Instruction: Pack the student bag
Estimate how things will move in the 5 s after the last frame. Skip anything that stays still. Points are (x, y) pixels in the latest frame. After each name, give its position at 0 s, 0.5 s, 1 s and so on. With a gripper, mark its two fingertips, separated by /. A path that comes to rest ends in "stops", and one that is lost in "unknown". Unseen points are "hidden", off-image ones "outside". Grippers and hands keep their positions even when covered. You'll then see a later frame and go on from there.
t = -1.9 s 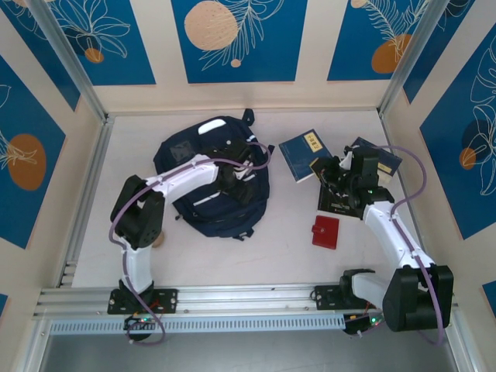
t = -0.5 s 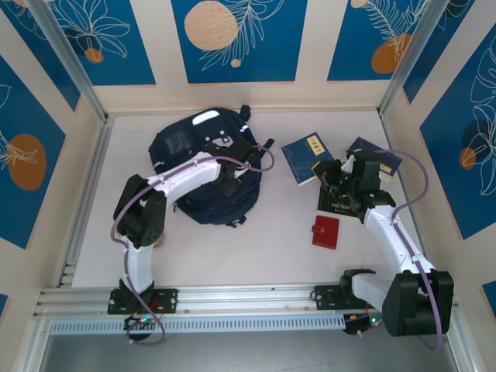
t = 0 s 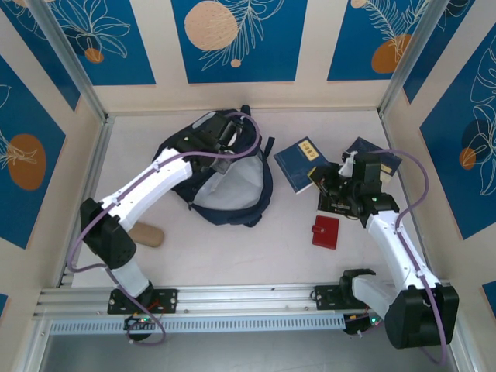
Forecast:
navy backpack: (216, 167) (220, 167) (224, 167) (222, 167) (218, 169) (209, 172) (201, 175) stops
blue book with yellow label: (301, 164) (259, 174) hidden hidden hidden hidden hidden hidden hidden hidden hidden
black book with orange title: (341, 189) (341, 189) (341, 189) (341, 189) (341, 189) (341, 189) (341, 189) (334, 188) (315, 187) (301, 187) (293, 191)
left gripper: (221, 171)/(219, 170) (226, 167)/(223, 166) (227, 164)/(225, 162) (225, 160)/(222, 159) (222, 164)/(220, 162) (219, 178)/(213, 176) (223, 192)/(208, 190) (232, 189)/(214, 188) (242, 187)/(224, 186) (252, 187)/(234, 186) (272, 194)/(254, 192)
right gripper: (309, 172)/(311, 177) (270, 179)/(272, 184) (237, 161)/(239, 165) (233, 160)/(236, 167) (240, 162)/(245, 173) (280, 166)/(289, 178) (337, 174)/(347, 186) (340, 179)/(353, 192) (323, 179)/(338, 188) (310, 180)/(326, 187) (302, 186)/(318, 194)

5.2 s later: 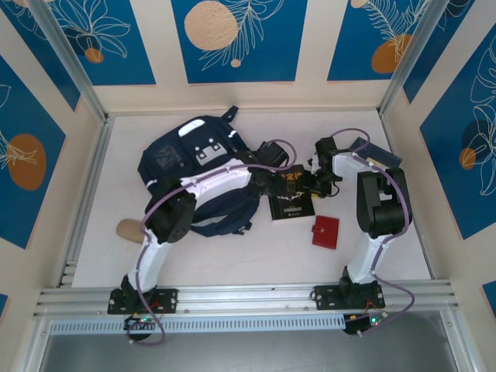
black book with orange title: (290, 192) (289, 192) (288, 192) (287, 192) (278, 176) (270, 159) (263, 152) (256, 151) (247, 147) (232, 132) (221, 122)
left gripper: (281, 196)/(262, 194) (279, 200)/(261, 198) (280, 198)/(263, 198) (281, 197)/(265, 198) (270, 177)/(247, 186) (259, 157)/(230, 174) (251, 149)/(227, 166) (246, 147)/(232, 158) (238, 143)/(234, 149) (226, 130)/(222, 137) (216, 122)/(214, 128)
right gripper: (298, 188)/(315, 196) (298, 189)/(314, 198) (298, 186)/(307, 193) (298, 183)/(301, 188) (291, 168)/(293, 173) (284, 154)/(286, 158) (281, 147)/(285, 153) (281, 145)/(286, 153) (277, 142)/(283, 155) (257, 142)/(261, 164) (243, 140)/(244, 168)

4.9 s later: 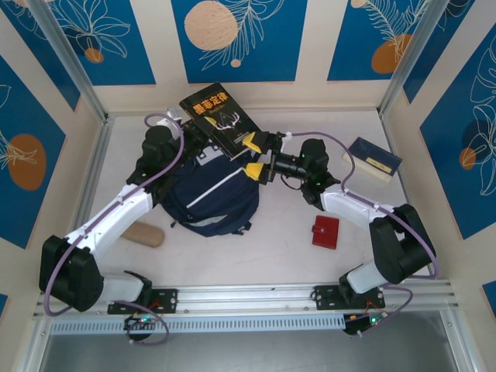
navy backpack: (201, 175) (201, 175) (201, 175) (201, 175) (201, 175) (201, 175) (200, 174) (198, 172) (201, 171) (208, 169) (213, 172)
black book with orange title: (221, 122) (221, 122) (226, 124) (248, 133) (289, 143) (300, 153) (302, 156) (303, 156) (294, 161) (276, 169) (254, 170)
left gripper: (216, 122)/(214, 128) (217, 122)/(215, 128) (218, 125)/(213, 135) (219, 143)/(200, 169) (236, 189)/(218, 189) (244, 198)/(228, 193) (241, 197)/(230, 191) (236, 193)/(231, 190) (234, 184)/(230, 182) (231, 170)/(228, 168) (230, 167)/(227, 166)
right gripper: (243, 141)/(244, 170) (243, 137)/(245, 160) (246, 135)/(248, 152) (262, 139)/(265, 149) (297, 151)/(300, 158) (305, 160)/(308, 166) (307, 163)/(309, 168) (307, 163)/(309, 169) (299, 168)/(302, 173) (286, 176)/(288, 181) (262, 174)/(265, 180)

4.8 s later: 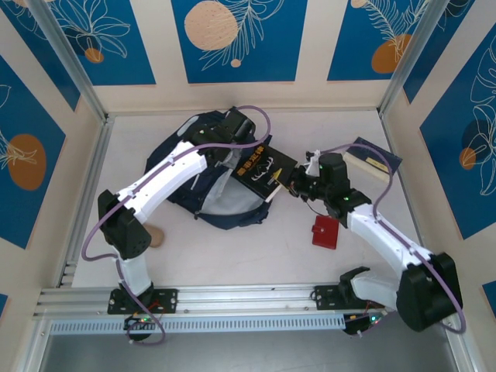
navy backpack: (210, 170) (219, 175) (221, 174) (221, 175) (211, 179) (205, 181) stops
black book with orange title: (264, 171) (234, 167) hidden hidden hidden hidden hidden hidden hidden hidden hidden
left gripper: (231, 168)/(228, 167) (229, 165)/(226, 164) (229, 165)/(226, 164) (231, 169)/(227, 168) (232, 187)/(222, 184) (233, 193)/(217, 189) (238, 187)/(220, 184) (246, 188)/(227, 186) stops
right gripper: (274, 174)/(277, 180) (240, 172)/(243, 179) (230, 168)/(233, 174) (240, 172)/(248, 185) (293, 166)/(302, 177) (331, 153)/(343, 165) (345, 144)/(359, 154) (343, 148)/(356, 158) (341, 151)/(356, 160) (337, 153)/(355, 161) (337, 153)/(350, 160)

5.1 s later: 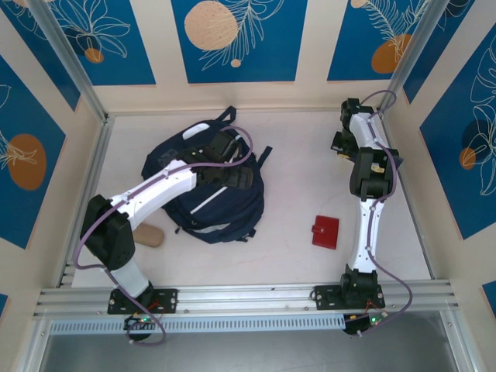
right gripper: (338, 153)/(349, 159) (334, 162)/(344, 165) (304, 175)/(319, 176) (329, 151)/(346, 155) (330, 157)/(348, 160) (334, 161)/(349, 164) (334, 159)/(346, 162) (329, 156)/(344, 159) (329, 147)/(345, 154) (336, 137)/(349, 148) (336, 146)/(349, 155)

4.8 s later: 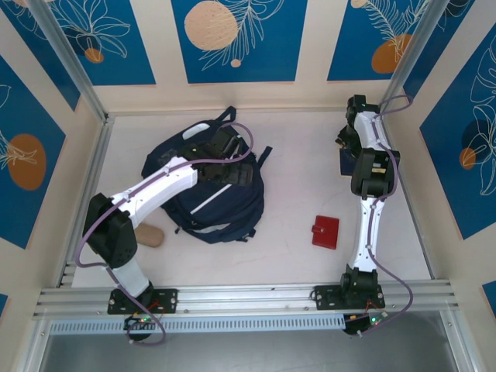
dark navy book with yellow label: (370, 163) (373, 167) (366, 186) (361, 188) (346, 184) (332, 181) (305, 188) (294, 191) (293, 191) (292, 191) (296, 189)
left gripper: (247, 186)/(229, 184) (247, 186)/(229, 184) (247, 186)/(229, 184) (248, 186)/(229, 183) (250, 184)/(232, 182) (253, 182)/(234, 181) (273, 185)/(255, 183) (288, 188)/(269, 186) (286, 195)/(267, 193) (285, 195)/(266, 194) (292, 188)/(272, 191)
right gripper: (336, 141)/(349, 150) (336, 157)/(350, 168) (342, 182)/(360, 194) (367, 180)/(379, 191) (353, 181)/(368, 191) (339, 182)/(357, 190) (312, 191)/(330, 195) (301, 194)/(319, 198) stops

